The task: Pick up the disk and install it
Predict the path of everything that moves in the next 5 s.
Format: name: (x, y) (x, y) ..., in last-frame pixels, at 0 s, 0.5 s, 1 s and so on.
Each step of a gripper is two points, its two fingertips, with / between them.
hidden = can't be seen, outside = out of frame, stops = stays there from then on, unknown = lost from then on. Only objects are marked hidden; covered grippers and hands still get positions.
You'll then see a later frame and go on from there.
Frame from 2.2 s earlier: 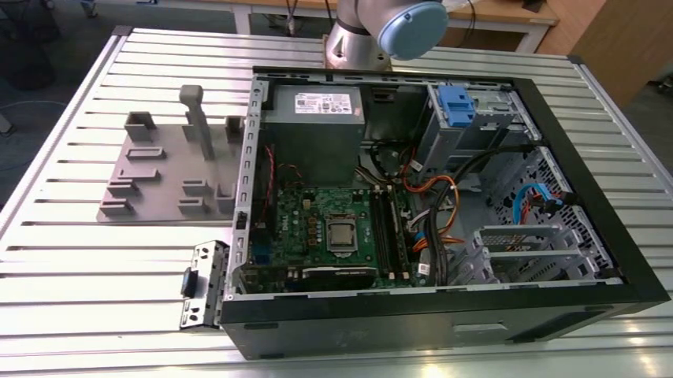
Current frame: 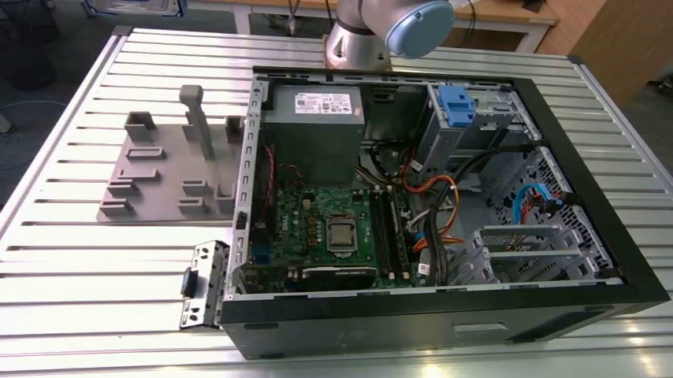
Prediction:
hard disk in blue caddy: (134, 4) (145, 5) (157, 6) (169, 7) (181, 8) (193, 8) (206, 9) (219, 10) (232, 10) (245, 11) (260, 12)

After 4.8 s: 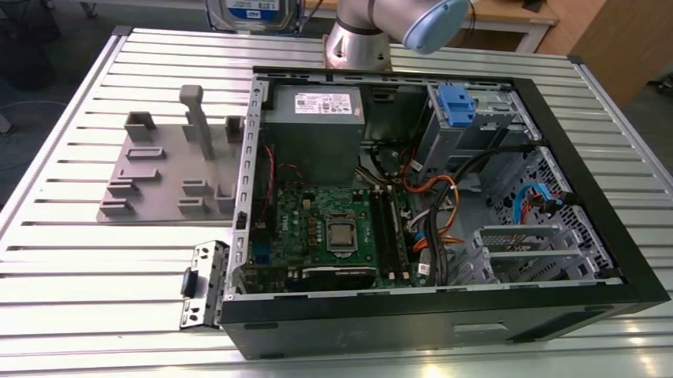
hard disk in blue caddy: (253, 12) (269, 12) (283, 13) (297, 14) (311, 15) (324, 16) (338, 16) (351, 17) (363, 18) (373, 20) (381, 22)

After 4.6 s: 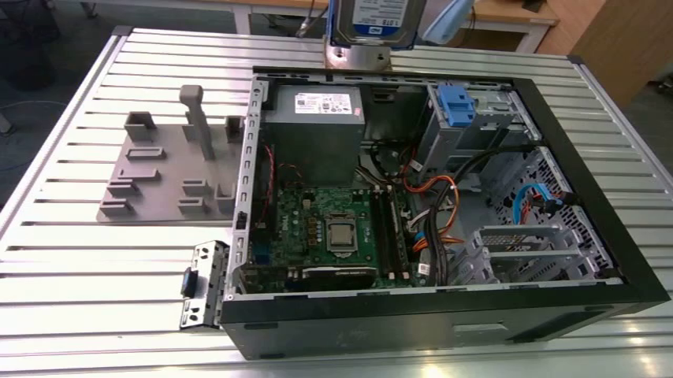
hard disk in blue caddy: (375, 20) (382, 22) (387, 24) (390, 27) (393, 30) (396, 33) (399, 35) (401, 38) (404, 41) (406, 45) (408, 49)
gripper: outside outside outside outside outside outside/(385, 1) outside/(387, 8) outside/(388, 14) (385, 3)/(389, 20) (386, 9)/(390, 26) (387, 15)/(392, 33)

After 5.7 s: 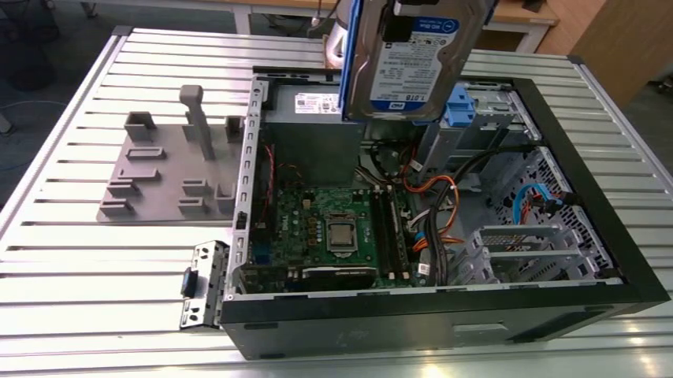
hard disk in blue caddy: (411, 55) (414, 59) (416, 63) (419, 70) (422, 77) (427, 88) (436, 101) (448, 111) (459, 119) (477, 122) (488, 127)
gripper: (389, 24)/(393, 42) (390, 30)/(395, 49) (391, 36)/(396, 56) (393, 43)/(398, 63) (395, 54)/(400, 75) (396, 69)/(402, 91) (404, 83)/(410, 106) (416, 94)/(422, 117) (430, 101)/(437, 125) (447, 104)/(455, 129) (458, 109)/(467, 133)

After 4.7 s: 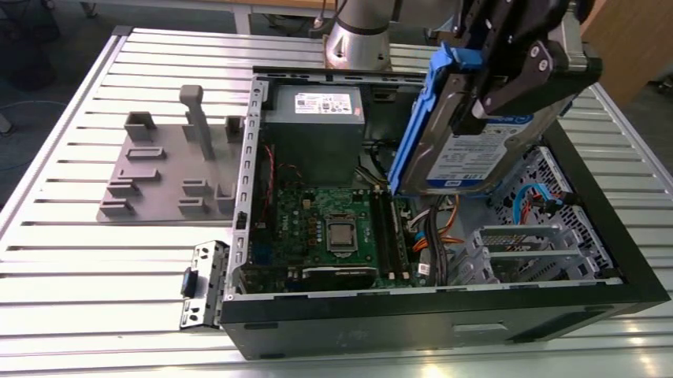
hard disk in blue caddy: (484, 123) (491, 130) (498, 138) (505, 144) (511, 151) (520, 159) (532, 163) (546, 165) (560, 167) (564, 169) (565, 175)
gripper: (452, 106)/(460, 130) (461, 112)/(470, 137) (467, 120)/(477, 146) (474, 127)/(484, 154) (481, 134)/(492, 161) (489, 140)/(501, 168) (505, 146)/(518, 175) (526, 150)/(540, 178) (540, 147)/(554, 176) (545, 147)/(558, 176) (549, 156)/(562, 184)

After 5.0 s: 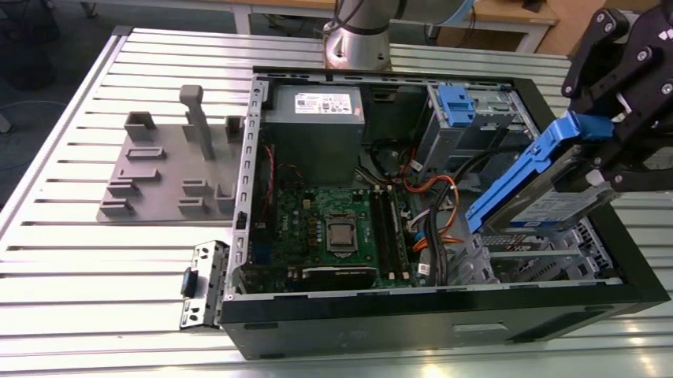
hard disk in blue caddy: (565, 175) (577, 180) (587, 182) (590, 183) (590, 185) (584, 190) (579, 195) (573, 201) (567, 207) (562, 212) (557, 216)
gripper: (549, 156)/(562, 184) (562, 162)/(575, 189) (576, 164)/(589, 192) (580, 165)/(593, 192) (580, 165)/(593, 192) (579, 166)/(592, 193) (575, 170)/(587, 197) (563, 181)/(575, 208) (557, 187)/(569, 213) (552, 193)/(562, 218) (546, 198)/(557, 223)

